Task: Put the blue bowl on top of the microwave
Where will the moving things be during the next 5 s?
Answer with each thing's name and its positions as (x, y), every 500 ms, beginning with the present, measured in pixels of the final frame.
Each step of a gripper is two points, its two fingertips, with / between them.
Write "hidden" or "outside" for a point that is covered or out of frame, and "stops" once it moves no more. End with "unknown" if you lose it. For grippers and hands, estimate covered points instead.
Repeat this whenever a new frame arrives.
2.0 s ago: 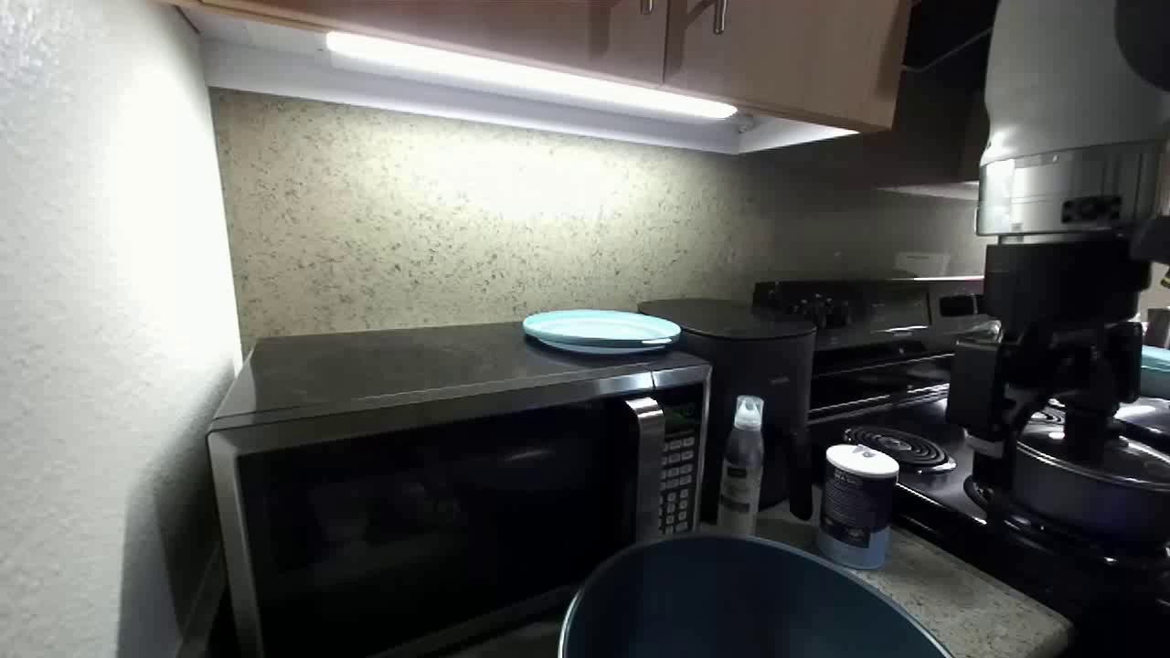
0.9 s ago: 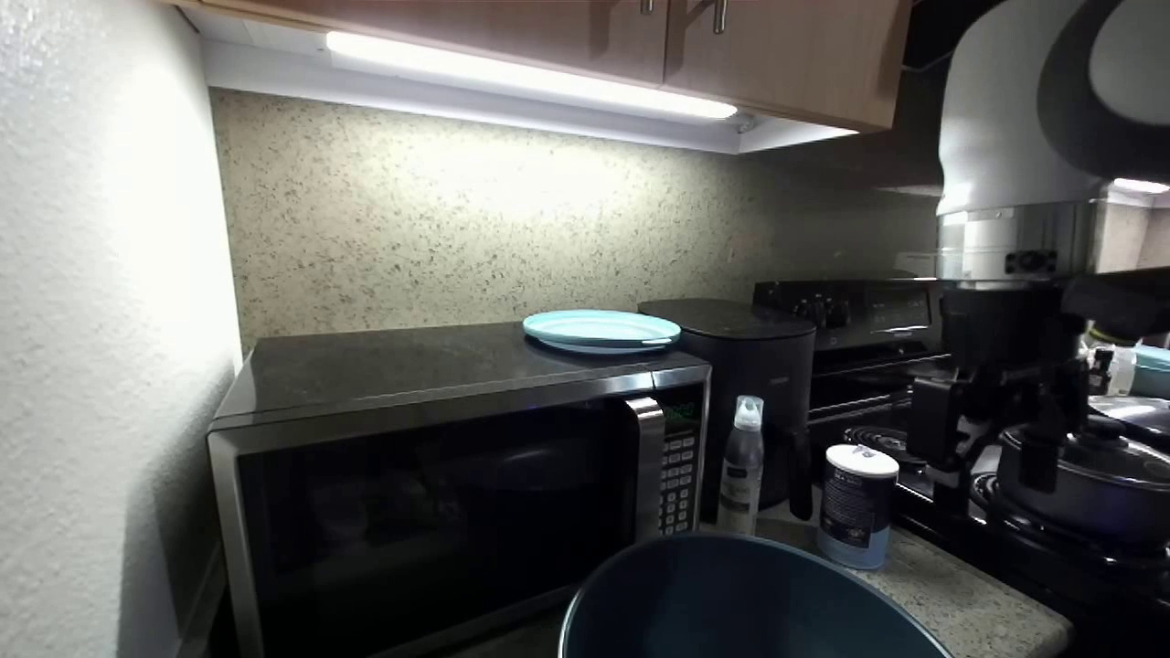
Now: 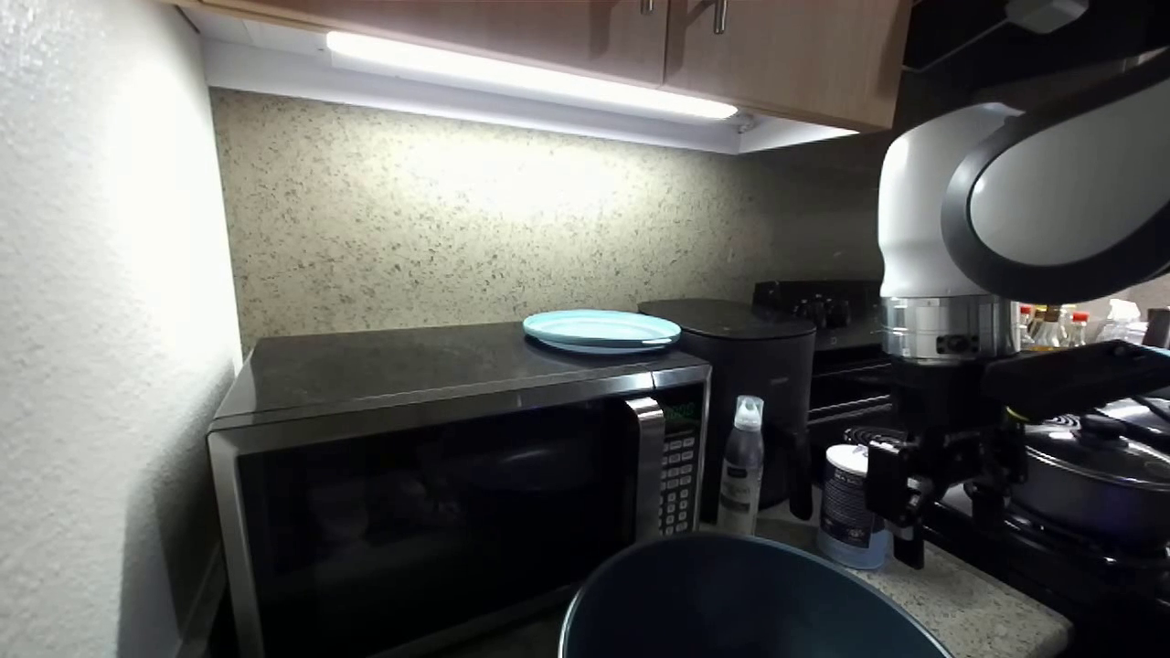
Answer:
large blue bowl: (757, 651) (757, 651) (763, 651) (779, 650) (799, 647) (798, 642) (797, 637) (793, 632) (760, 597) (755, 576) (728, 530)
gripper: (987, 537)/(912, 563) (959, 584)/(907, 623) (943, 598)/(897, 638) (929, 613)/(899, 641) (919, 628)/(911, 634) (902, 607)/(897, 610) (886, 564)/(881, 566) (890, 565)/(884, 568) (850, 511)/(845, 514) (853, 494)/(848, 497) (831, 432)/(826, 434)

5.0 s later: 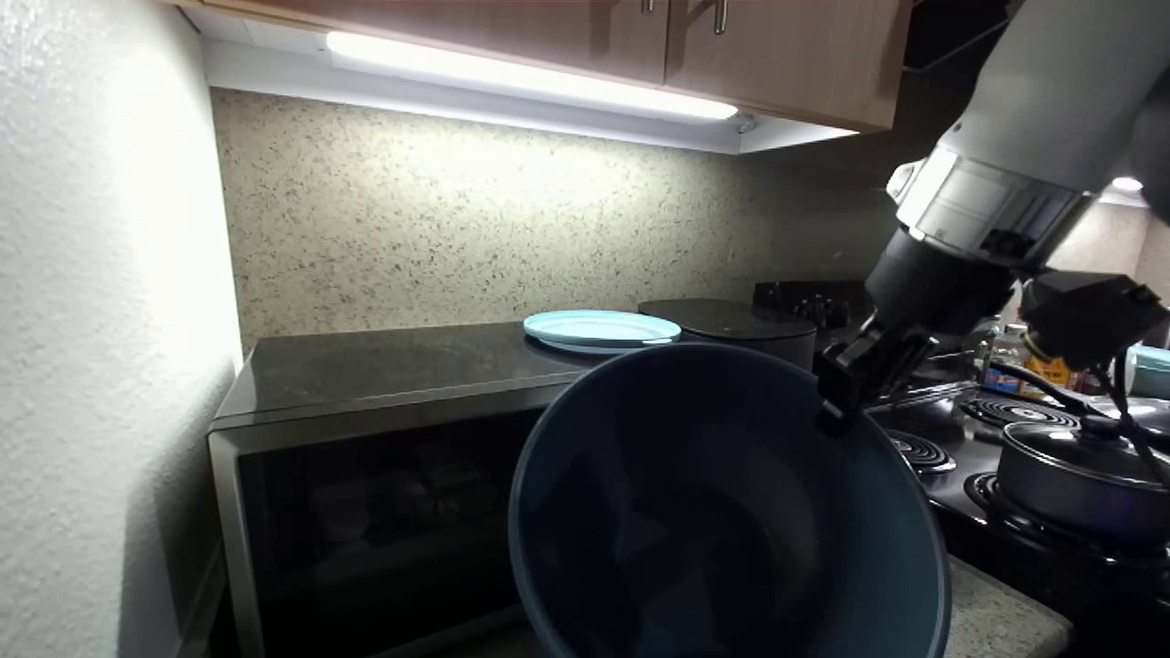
large blue bowl: (728, 530) (693, 379) (674, 362) (642, 352) (599, 342) (546, 317) (483, 276) (407, 254) (322, 263) (338, 233) (335, 207)
gripper: (831, 432)/(826, 434) (827, 301)/(822, 302) (819, 302)/(815, 302) (776, 258)/(771, 258) (728, 250)/(723, 250) (717, 253)/(712, 253) (638, 181)/(633, 181) (612, 197)/(607, 197) (553, 217)/(547, 216) (555, 219)/(550, 218) (541, 198)/(535, 196)

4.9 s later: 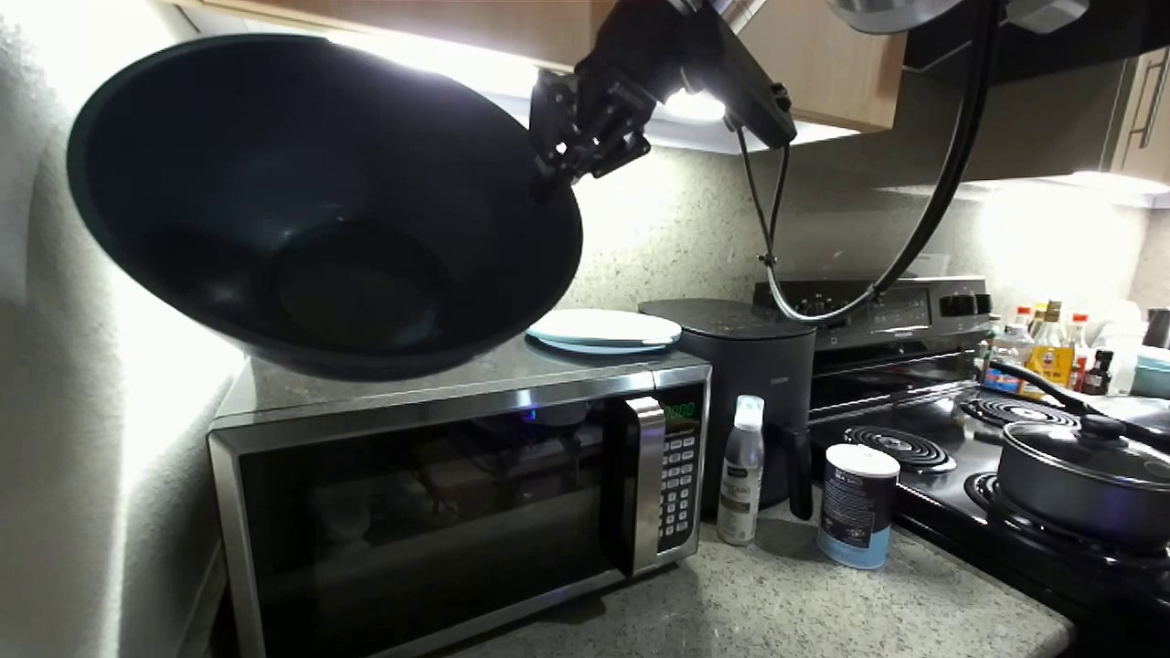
large blue bowl: (324, 207) (407, 212) (360, 247) (320, 261) (359, 286) (402, 296) (395, 296) (389, 296) (400, 293) (429, 297) (464, 313)
gripper: (541, 201)/(535, 199) (569, 213)/(564, 211) (546, 256)/(540, 254) (518, 270)/(511, 267) (541, 295)/(535, 292) (569, 290)/(563, 288) (565, 292)/(559, 289) (557, 299)/(552, 296) (563, 298)/(557, 296) (581, 302)/(574, 300) (624, 304)/(583, 296)

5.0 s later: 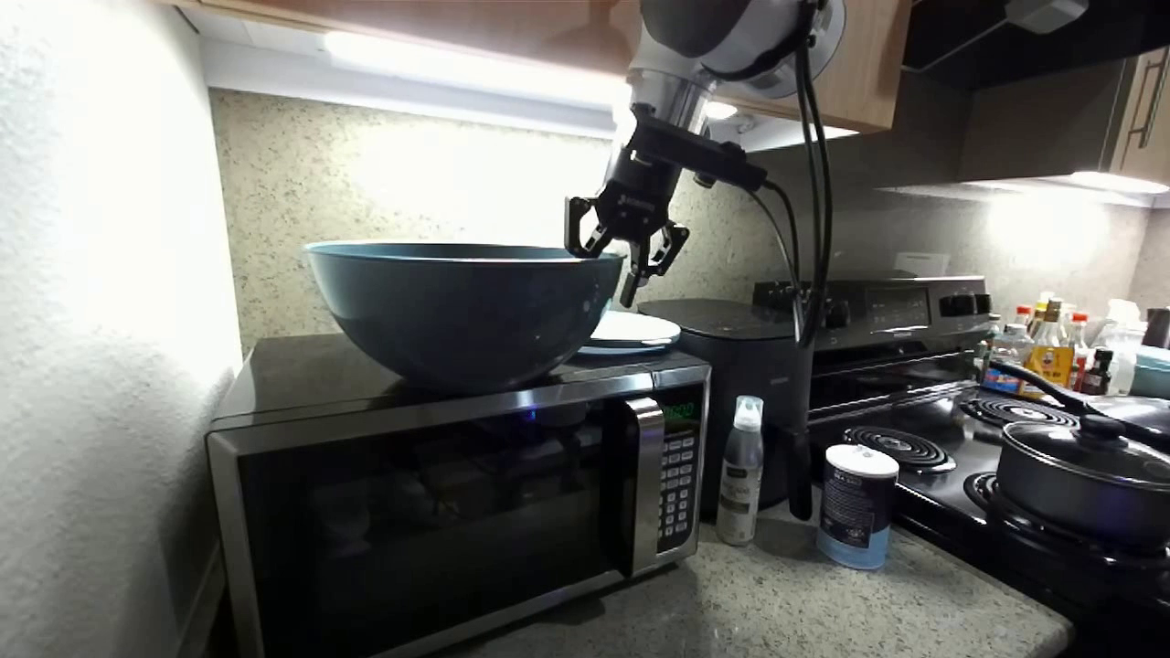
large blue bowl: (464, 313) (464, 313) (464, 313) (418, 315) (402, 316) stops
gripper: (624, 304)/(583, 296) (641, 299)/(579, 288) (634, 296)/(567, 282) (566, 279)/(496, 257) (558, 279)/(488, 256) (557, 269)/(489, 251) (558, 251)/(490, 237) (558, 236)/(490, 219) (565, 231)/(496, 214) (620, 244)/(548, 222) (667, 242)/(593, 216)

